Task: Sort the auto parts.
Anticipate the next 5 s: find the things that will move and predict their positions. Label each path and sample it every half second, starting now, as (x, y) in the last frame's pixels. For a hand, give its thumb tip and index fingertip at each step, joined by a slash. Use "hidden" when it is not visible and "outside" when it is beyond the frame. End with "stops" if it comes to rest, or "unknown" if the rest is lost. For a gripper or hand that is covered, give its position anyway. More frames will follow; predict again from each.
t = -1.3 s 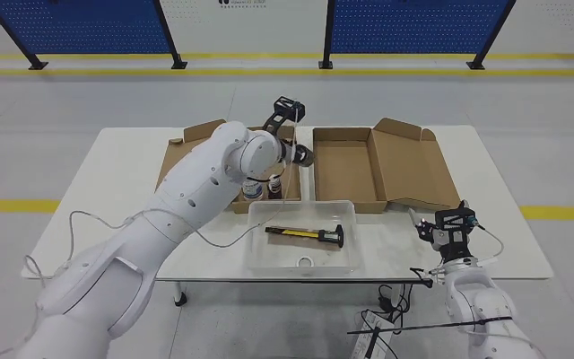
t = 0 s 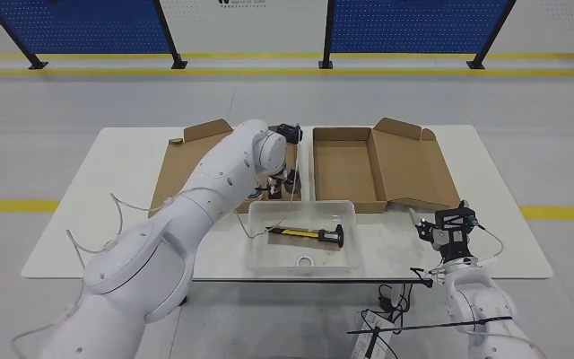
robot's left gripper: (285, 177) (283, 181) (283, 181) (283, 182) (282, 185) (283, 187) (289, 180) (305, 151) (295, 144) (249, 156) (222, 177)

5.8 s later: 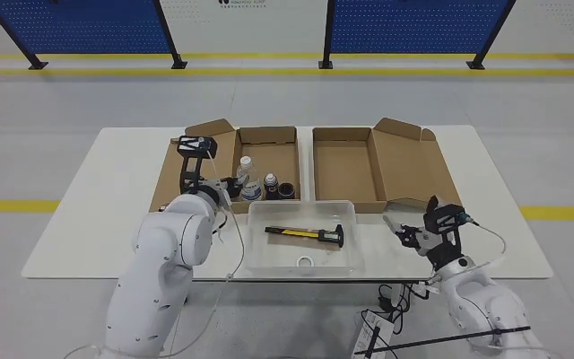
robot's left gripper: (221, 178) (182, 191) stops
robot's right gripper: (409, 211) (372, 244) (368, 234) (328, 218) (324, 225) (324, 225) (324, 225) (314, 231) (323, 234) (319, 235) (323, 242)

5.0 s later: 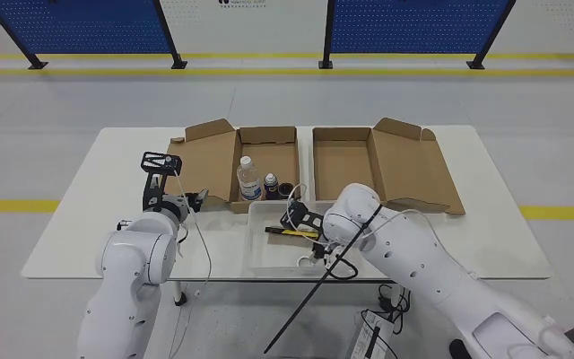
white tape roll: (305, 263) (305, 263) (305, 263) (305, 263) (305, 262) (304, 260) (300, 254) (299, 243) (300, 243) (301, 244) (307, 237)
robot's right gripper: (323, 242) (323, 245) (318, 250) (312, 255) (309, 257) (309, 259) (303, 253) (303, 238) (305, 237) (306, 239) (311, 236)

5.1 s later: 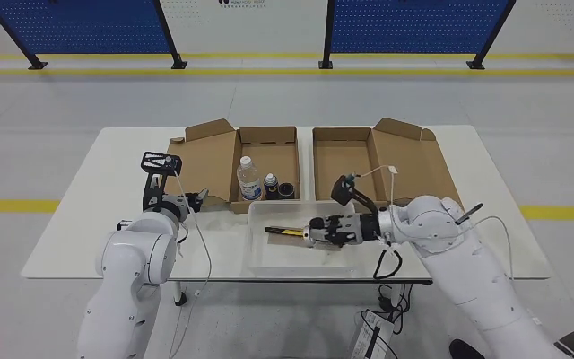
white tape roll: (309, 236) (358, 195) (373, 186) (375, 187) (368, 195) (369, 200) (370, 202) hidden hidden hidden hidden
human hand: outside outside (540, 146)/(568, 133) (533, 155)/(559, 140) (522, 169)/(544, 151) (526, 166)/(548, 149) outside outside outside outside outside
robot's right gripper: (315, 232) (364, 193) (384, 181) (378, 184) (371, 193) (371, 194) (356, 165) (347, 199) (328, 231) (328, 235) (327, 237)

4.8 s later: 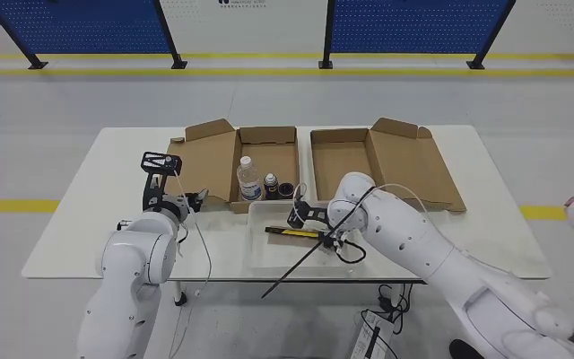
black and yellow caliper: (306, 234) (306, 234) (306, 234) (303, 236) (298, 240) (297, 242) (297, 242) (297, 242) (297, 240) (293, 235) (290, 229)
robot's right gripper: (327, 237) (325, 237) (323, 239) (317, 241) (309, 247) (313, 248) (313, 249) (315, 247) (315, 248) (310, 242) (314, 237)

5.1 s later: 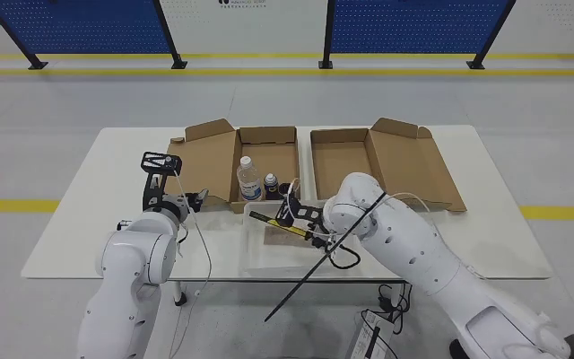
black and yellow caliper: (290, 228) (285, 221) (292, 204) (296, 199) (308, 186) (326, 167) (338, 158) (341, 162) (344, 165) (343, 170) (339, 175)
human hand: outside outside outside outside outside outside outside outside (519, 160)/(540, 161) (524, 158)/(544, 160) (531, 155)/(551, 158)
robot's right gripper: (313, 237) (309, 233) (312, 225) (315, 223) (317, 221) (328, 204) (363, 171) (371, 169) (357, 178) (348, 185) (347, 187)

